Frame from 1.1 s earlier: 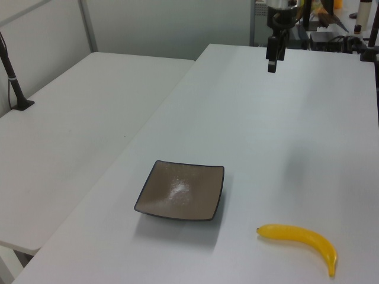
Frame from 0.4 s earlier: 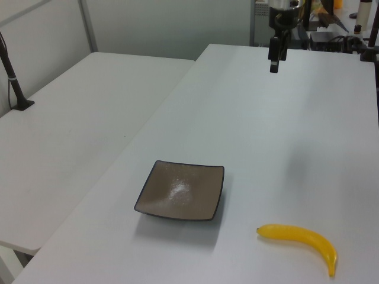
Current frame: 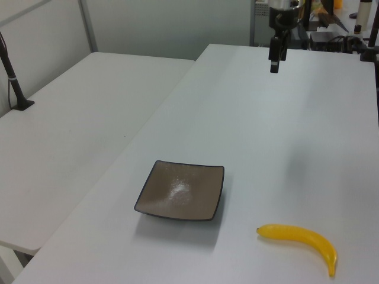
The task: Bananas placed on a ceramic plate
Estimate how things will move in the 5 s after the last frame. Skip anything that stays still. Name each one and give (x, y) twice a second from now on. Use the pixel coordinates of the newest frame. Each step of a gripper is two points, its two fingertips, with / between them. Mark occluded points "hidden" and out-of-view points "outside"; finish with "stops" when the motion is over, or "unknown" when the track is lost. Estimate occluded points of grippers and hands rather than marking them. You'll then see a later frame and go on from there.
yellow banana: (304, 239) (304, 239) (304, 239) (304, 239) (304, 239) (304, 239) (304, 239) (304, 240) (301, 238) (279, 219) (245, 189)
gripper: (282, 61)/(274, 72) (283, 67)/(276, 78) (282, 82)/(277, 94) (287, 107)/(285, 121) (289, 145)/(286, 162) (293, 186)/(291, 207) (288, 214)/(287, 237) (292, 227)/(291, 245) (291, 233)/(291, 242) (272, 217)/(270, 225) (241, 185)/(239, 191)

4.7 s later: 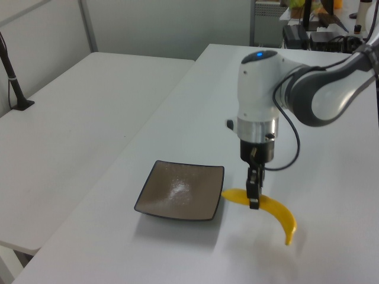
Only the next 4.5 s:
yellow banana: (266, 206) (231, 178) (201, 179) (186, 182) (185, 186) stops
gripper: (258, 203)/(256, 210) (227, 174)/(223, 179) (195, 161)/(190, 163) (190, 153)/(173, 156) (203, 148)/(188, 156) (240, 124)/(231, 138) (268, 95)/(261, 111) (284, 72)/(274, 85) (288, 66)/(280, 77) unknown

